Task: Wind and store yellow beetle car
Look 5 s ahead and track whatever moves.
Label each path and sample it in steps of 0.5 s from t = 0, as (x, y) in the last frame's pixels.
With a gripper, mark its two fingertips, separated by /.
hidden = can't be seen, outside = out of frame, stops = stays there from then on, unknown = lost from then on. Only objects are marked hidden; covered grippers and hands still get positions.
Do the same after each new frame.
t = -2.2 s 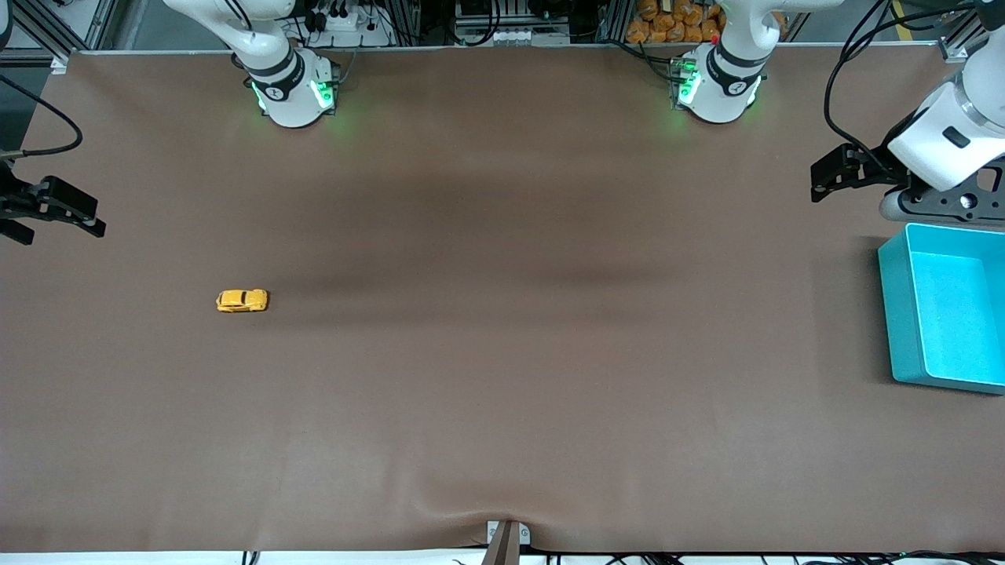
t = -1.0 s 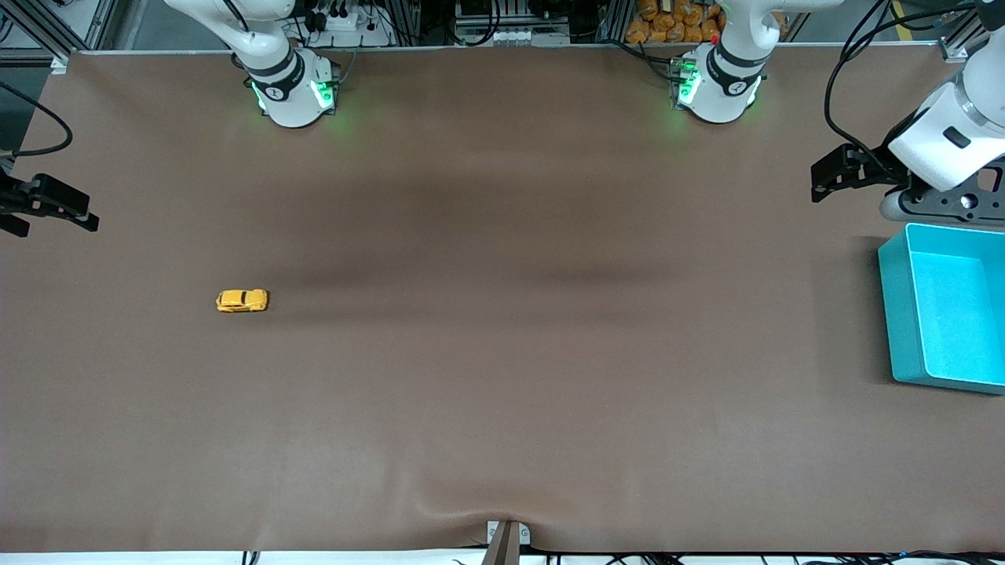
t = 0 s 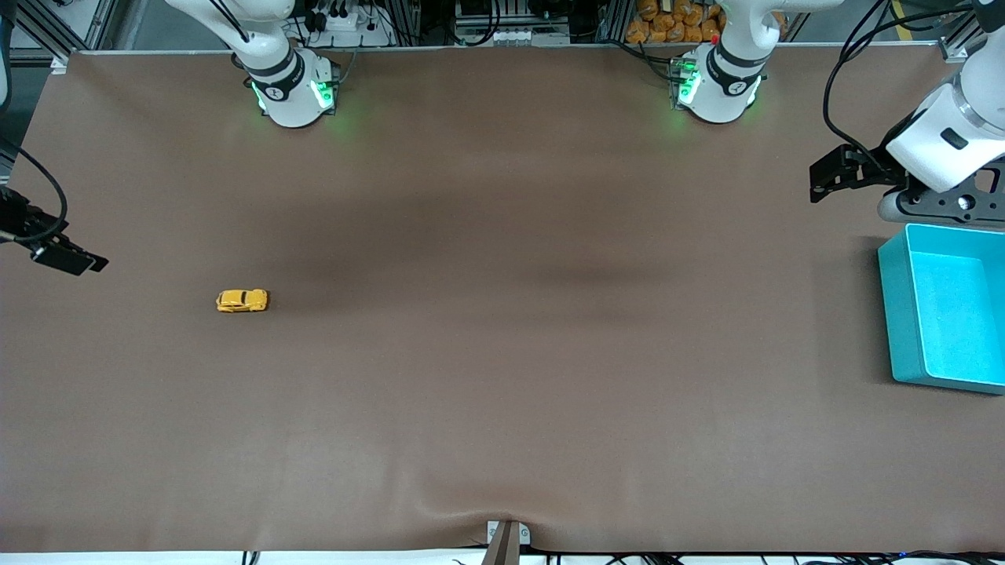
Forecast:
robot's right gripper: (67, 230)/(103, 264) (117, 248)/(133, 295) (170, 264)/(170, 312) (196, 265)/(189, 309) (214, 270)/(206, 312) (231, 278)/(224, 318) (235, 279)/(226, 319) (240, 278)/(231, 315) (243, 282)/(236, 310) stops

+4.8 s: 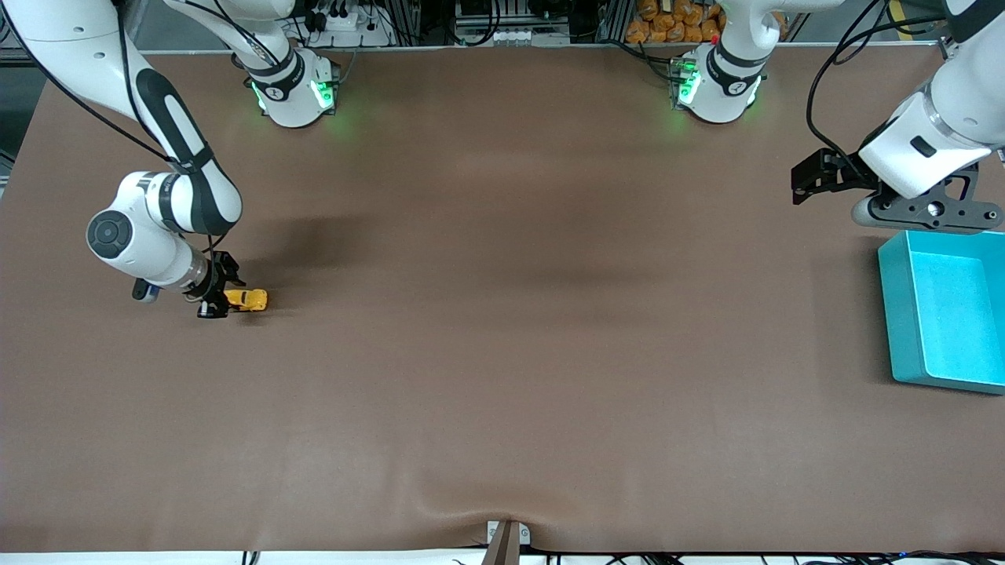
yellow toy beetle car: (242, 300) (242, 298) (242, 298) (236, 298) (225, 297) (215, 297) (198, 297) (186, 297) (176, 297) (199, 298) (318, 299)
robot's right gripper: (241, 284)/(235, 309) (240, 289)/(237, 306) (240, 290)/(237, 306) (233, 290)/(229, 306) (223, 289)/(219, 305) (213, 289)/(209, 305) (194, 289)/(190, 305) (183, 289)/(179, 305) (165, 290)/(160, 306) (166, 284)/(161, 309) (134, 277)/(126, 321)

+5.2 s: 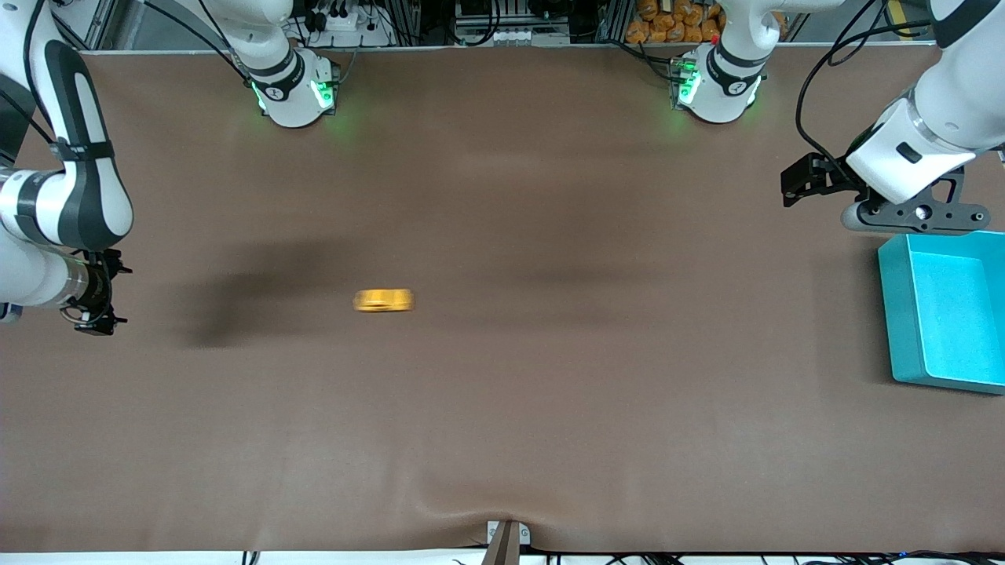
yellow toy beetle car: (383, 300) (617, 289) (789, 269) (847, 259) (852, 257) (851, 257) (851, 257) (851, 257) (851, 257) (852, 260) (850, 266)
robot's left gripper: (789, 201)/(853, 205) (779, 200)/(843, 201) (756, 204)/(814, 191) (801, 243)/(846, 214) (811, 277)/(833, 234) (838, 282)/(840, 238) (865, 274)/(855, 234) (858, 271)/(846, 235) (859, 275)/(847, 240) (859, 276)/(849, 247) (850, 276)/(846, 259)
robot's right gripper: (127, 274)/(122, 320) (97, 257)/(108, 303) (61, 231)/(100, 264) (45, 222)/(93, 242) (38, 231)/(90, 236) (49, 200)/(111, 194) (62, 180)/(126, 171) (42, 211)/(107, 203) stops

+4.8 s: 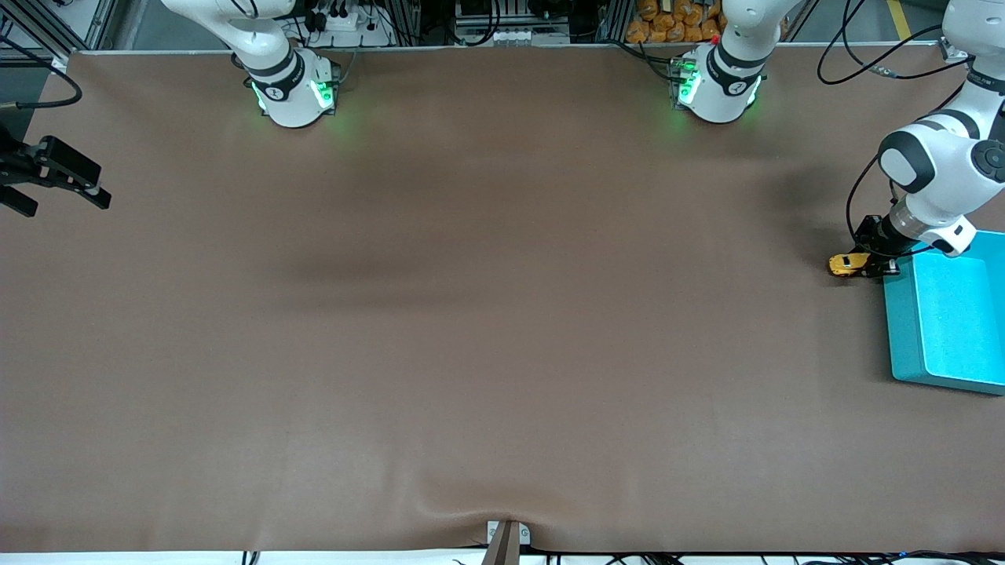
yellow toy beetle car: (854, 264) (842, 269) (882, 274) (932, 278) (963, 274) (986, 271) (997, 282) (982, 294) (972, 299) (956, 309) (956, 311)
robot's left gripper: (858, 273)/(853, 257) (841, 280)/(840, 261) (880, 285)/(888, 267) (924, 284)/(938, 270) (955, 275)/(976, 266) (978, 268)/(1001, 263) (992, 281)/outside (965, 294)/(988, 295) (960, 296)/(982, 298) (943, 306)/(964, 308) (944, 307)/(966, 309)

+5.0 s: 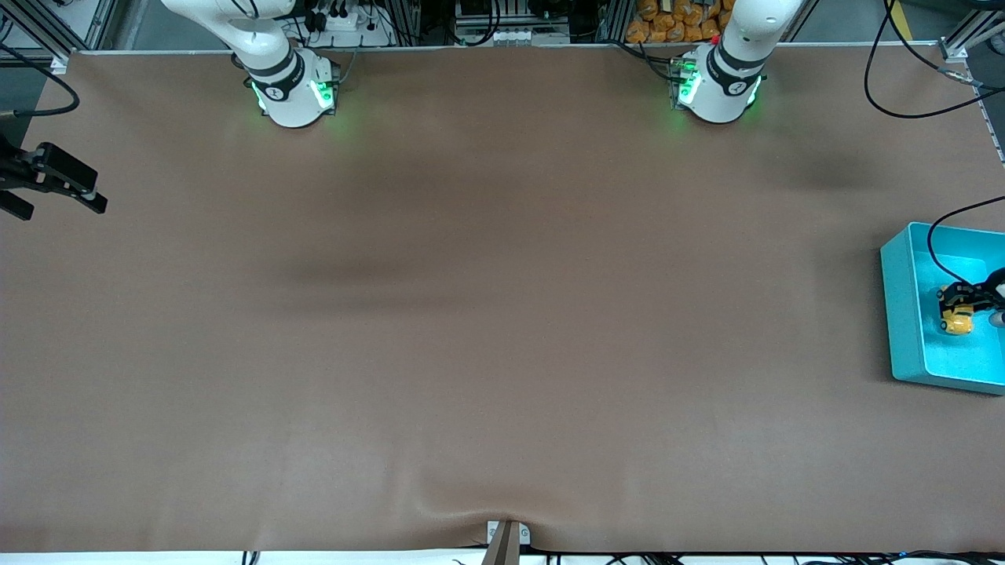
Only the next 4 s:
robot's left gripper: (944, 307)/(966, 309) (950, 313)/(997, 319) (978, 313)/outside (965, 303)/outside (912, 274)/(975, 272) (854, 223)/(922, 225) (843, 191)/(910, 191) (836, 173)/(905, 173) (836, 172)/(905, 171)

